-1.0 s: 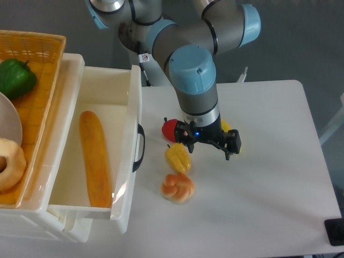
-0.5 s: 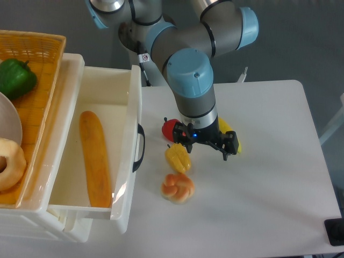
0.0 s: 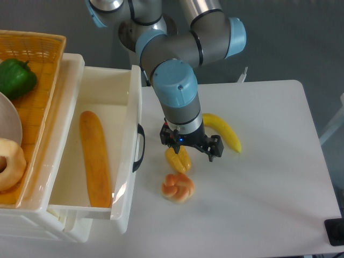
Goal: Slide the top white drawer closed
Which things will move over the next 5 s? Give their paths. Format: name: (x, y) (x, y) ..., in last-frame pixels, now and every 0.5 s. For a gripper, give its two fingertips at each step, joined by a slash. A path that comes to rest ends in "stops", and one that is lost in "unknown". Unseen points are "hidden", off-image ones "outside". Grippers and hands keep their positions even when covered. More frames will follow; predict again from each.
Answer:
white drawer with black handle: (95, 146) (95, 146) (95, 146) (95, 146) (95, 146) (95, 146) (95, 146) (93, 146) (90, 145) (85, 145) (75, 144)
long orange baguette: (95, 159) (95, 159) (95, 159) (95, 159) (95, 159) (95, 159) (95, 159) (93, 159) (91, 159) (85, 158) (75, 158)
gripper: (210, 158)/(178, 151) (202, 160)/(171, 152) (206, 161)/(176, 154) (202, 165)/(172, 159) (196, 168)/(166, 165) (192, 167)/(163, 164) (184, 169)/(154, 164) (181, 167)/(152, 163) (179, 167)/(149, 162) (172, 166)/(141, 160) (162, 166)/(132, 159)

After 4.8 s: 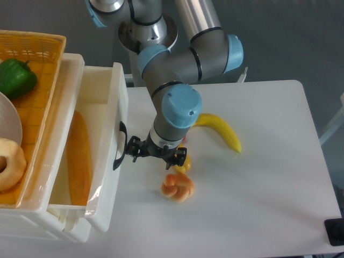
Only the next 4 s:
white drawer with black handle: (78, 145) (68, 144) (58, 144) (54, 144) (52, 144) (50, 144) stops
long orange baguette: (78, 158) (68, 157) (58, 157) hidden hidden hidden hidden hidden hidden
gripper: (166, 166)/(135, 159) (155, 167)/(125, 159) (145, 168)/(115, 158) (142, 168)/(111, 158) (140, 168)/(110, 158) (138, 168)/(107, 158) (136, 168)/(105, 158) (145, 170)/(114, 160) (183, 166)/(152, 155)

